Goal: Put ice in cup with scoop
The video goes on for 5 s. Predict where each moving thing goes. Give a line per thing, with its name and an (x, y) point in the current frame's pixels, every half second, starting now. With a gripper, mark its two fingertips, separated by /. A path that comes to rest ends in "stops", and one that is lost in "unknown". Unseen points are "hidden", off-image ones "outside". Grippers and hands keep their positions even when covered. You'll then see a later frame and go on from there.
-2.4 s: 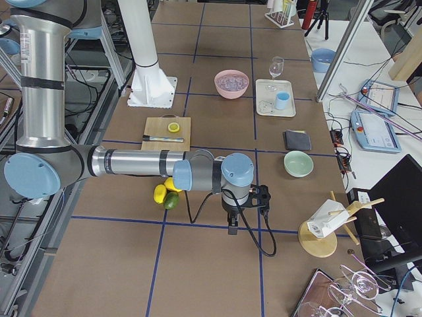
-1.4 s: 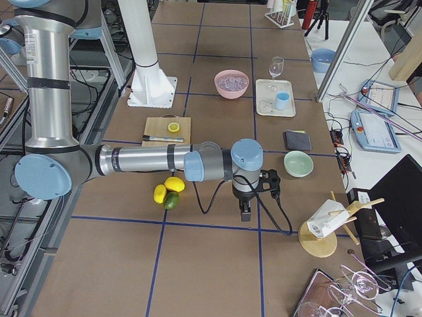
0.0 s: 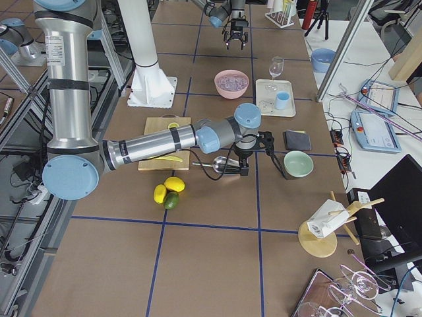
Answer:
metal scoop: (223, 165) (223, 165) (223, 165) (223, 165) (224, 163) (226, 159) (233, 149) (243, 137) (250, 127) (257, 117) (251, 106)
robot's right gripper: (240, 154)/(242, 173) (223, 153)/(223, 170) (212, 153)/(210, 169) (207, 156)/(206, 170) (205, 160)/(205, 170) (206, 162)/(205, 166) (215, 152)/(215, 155) (228, 141)/(230, 144) (237, 129)/(239, 132) (243, 128)/(246, 130) (241, 117)/(245, 119)

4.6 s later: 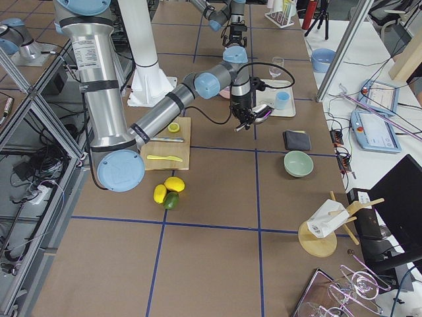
metal scoop: (258, 116) (250, 104) (243, 92) (237, 83) (235, 82) (233, 81) (231, 79) stops
robot's left gripper: (240, 55)/(227, 54) (240, 55)/(227, 54) (239, 59)/(226, 58) (238, 63)/(225, 62) (240, 67)/(227, 67) (239, 69)/(226, 69) (239, 70)/(225, 69) (239, 70)/(226, 70) (239, 71)/(226, 71) stops
robot's right gripper: (244, 127)/(247, 129) (240, 116)/(244, 117) (234, 103)/(238, 104) (230, 92)/(234, 93) (229, 90)/(233, 91) (228, 85)/(232, 85) (227, 80)/(231, 80) stops

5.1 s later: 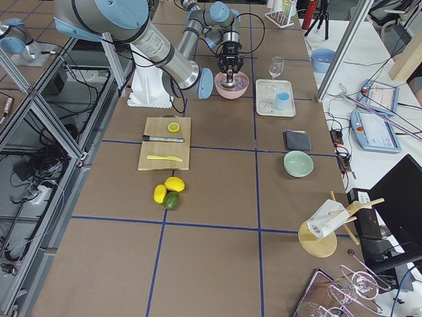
metal scoop: (229, 80) (229, 81) (229, 82) (229, 85) (230, 88) (230, 90) (229, 92) (232, 89) (235, 85) (240, 82) (250, 86)
robot's left gripper: (237, 74)/(223, 73) (236, 75)/(222, 74) (236, 75)/(222, 74) (236, 75)/(222, 74) (236, 75)/(223, 74) (237, 74)/(223, 74) (237, 74)/(223, 74) (237, 74)/(223, 74) (237, 74)/(224, 73) (239, 70)/(226, 70) (247, 58)/(234, 59)
robot's right gripper: (228, 82)/(231, 82) (227, 84)/(231, 84) (227, 88)/(231, 88) (229, 92)/(233, 91) (229, 99)/(233, 99) (228, 103)/(232, 103) (227, 106)/(231, 106) (228, 103)/(232, 103) (230, 99)/(233, 100) (234, 93)/(238, 94) (244, 92)/(248, 94)

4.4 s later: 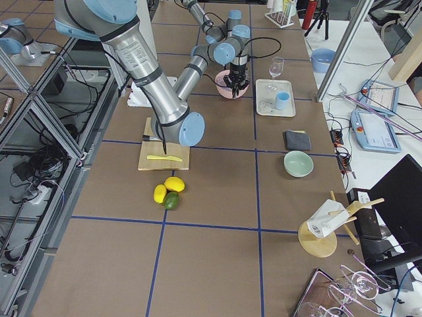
metal scoop: (238, 82) (249, 85) (260, 89) (268, 91) (268, 90) (269, 89) (269, 88) (271, 87) (273, 88) (274, 92) (275, 95)
robot's left gripper: (239, 71)/(225, 71) (245, 60)/(232, 61) (257, 43)/(246, 46) (267, 20)/(258, 26) (263, 9)/(257, 16) stops
robot's right gripper: (234, 94)/(237, 95) (243, 92)/(247, 93) (249, 98)/(253, 99) (254, 102)/(257, 104) (260, 102)/(262, 104) (259, 94)/(261, 97) (252, 89)/(254, 91) (253, 87)/(254, 89) (256, 86)/(258, 88) (260, 90)/(263, 92) (262, 96)/(265, 98)

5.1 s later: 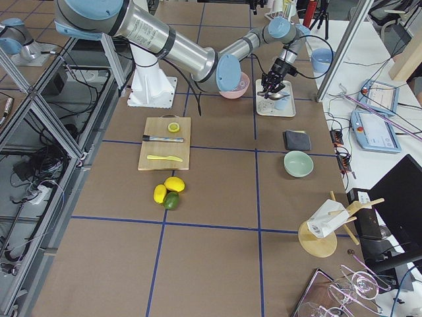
metal scoop: (275, 95) (273, 94) (272, 92) (270, 91) (270, 90) (270, 92) (271, 99) (268, 110) (260, 127) (252, 144) (238, 156)
robot's left gripper: (262, 8)/(255, 15) (262, 8)/(255, 15) (262, 8)/(255, 15) (262, 8)/(256, 15) (262, 8)/(256, 15) (262, 8)/(255, 15) (259, 7)/(253, 14) (249, 2)/(245, 9) outside/(238, 4) stops
robot's right gripper: (262, 97)/(264, 99) (260, 95)/(263, 97) (259, 93)/(262, 95) (258, 92)/(261, 94) (259, 91)/(262, 92) (259, 89)/(261, 91) (255, 96)/(257, 98) (248, 109)/(249, 111) (236, 125)/(238, 128) (230, 148)/(231, 151) (217, 158)/(216, 162)

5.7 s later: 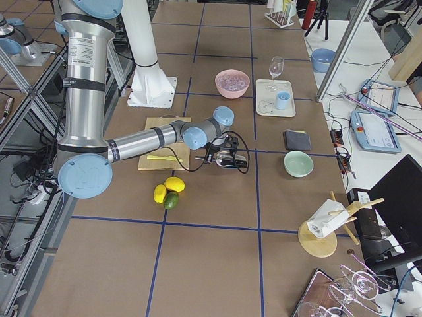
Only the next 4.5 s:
robot's right gripper: (207, 159)/(206, 163) (205, 160)/(205, 164) (204, 157)/(203, 167) (219, 147)/(217, 163) (232, 157)/(235, 175) (230, 191)/(237, 211) (231, 201)/(236, 224) (232, 200)/(234, 224) stops

